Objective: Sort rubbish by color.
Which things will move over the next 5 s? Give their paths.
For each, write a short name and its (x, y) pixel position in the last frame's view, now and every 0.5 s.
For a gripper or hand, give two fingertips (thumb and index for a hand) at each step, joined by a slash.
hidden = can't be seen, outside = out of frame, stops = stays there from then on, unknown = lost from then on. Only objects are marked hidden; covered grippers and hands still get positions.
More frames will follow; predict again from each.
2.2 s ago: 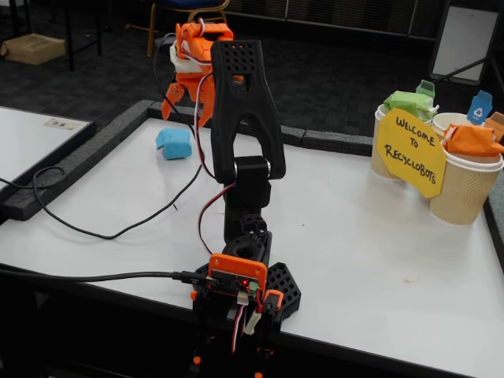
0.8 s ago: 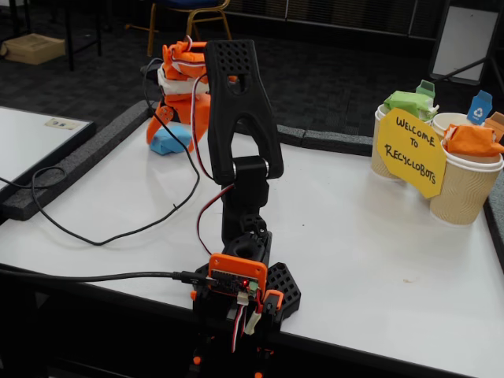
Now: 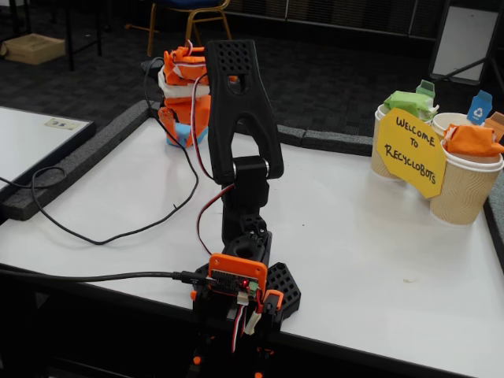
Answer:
blue paper packet: (186, 133) (185, 133) (183, 132) (182, 131) (181, 131) (178, 130) (175, 129) (173, 129) (173, 129) (176, 132) (182, 135)
gripper: (190, 145)/(189, 145) (199, 149)/(178, 144) (204, 129)/(181, 122) (198, 126)/(182, 121) (201, 120)/(185, 115) (190, 126)/(174, 121) (187, 126)/(172, 121) (195, 87)/(180, 82) (194, 124)/(179, 119) (197, 135)/(187, 133) (197, 134)/(196, 134)

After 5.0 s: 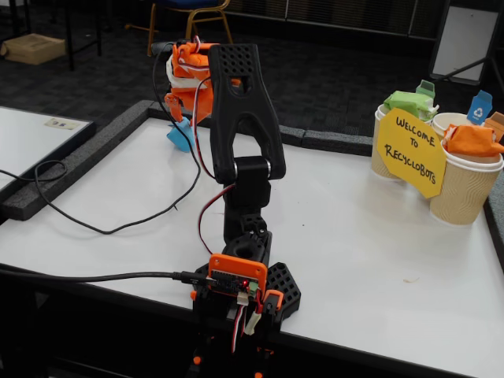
blue paper packet: (182, 135) (190, 143) (194, 146) (180, 148) (180, 148) (176, 146) (176, 146) (176, 146) (175, 143) (177, 130) (243, 99)
gripper: (197, 134)/(196, 134) (201, 131)/(201, 130) (229, 126)/(228, 126) (224, 116)/(224, 116) (197, 116)/(197, 115) (195, 144)/(184, 139) (194, 143)/(176, 134) (193, 156)/(175, 147) (188, 155)/(184, 153) (190, 149)/(186, 147) (252, 96)/(248, 93)

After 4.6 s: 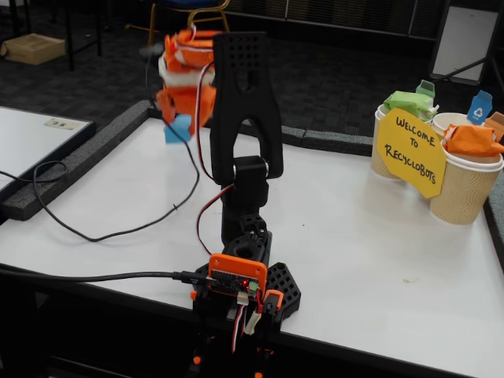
blue paper packet: (178, 128) (259, 92) (328, 62) (360, 72) (373, 80) (395, 88) (430, 94) (465, 100) (477, 102) (475, 106) (462, 114)
human hand: outside outside outside outside outside outside outside (0, 43)/(8, 11) (2, 55)/(17, 13) outside outside
gripper: (191, 137)/(187, 135) (273, 91)/(269, 87) (316, 82)/(314, 76) (348, 94)/(347, 88) (367, 107)/(368, 100) (394, 85)/(394, 78) (434, 93)/(435, 87) (457, 109)/(457, 104) (473, 110)/(474, 104) (470, 117)/(472, 105) (464, 106)/(466, 92)

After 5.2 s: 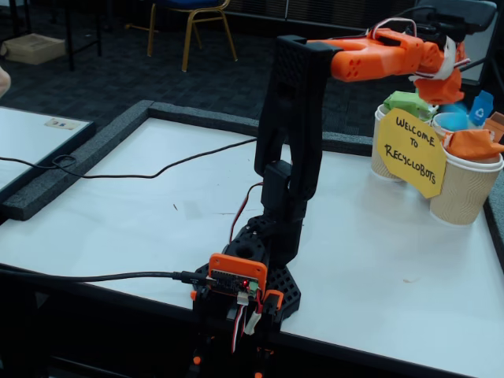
gripper: (467, 96)/(470, 80) (468, 69)/(469, 61) (379, 58)/(379, 58) (306, 73)/(306, 73) (230, 95)/(230, 95) (217, 98)/(217, 98) (274, 103)/(274, 103) (311, 108)/(311, 108) (349, 126)/(349, 126) (369, 136)/(369, 136) (324, 129)/(324, 129)

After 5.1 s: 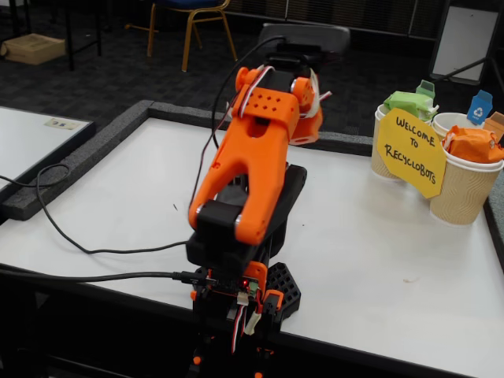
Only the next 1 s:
gripper: (313, 131)/(313, 131) (280, 155)/(280, 155) (283, 190)/(283, 190)

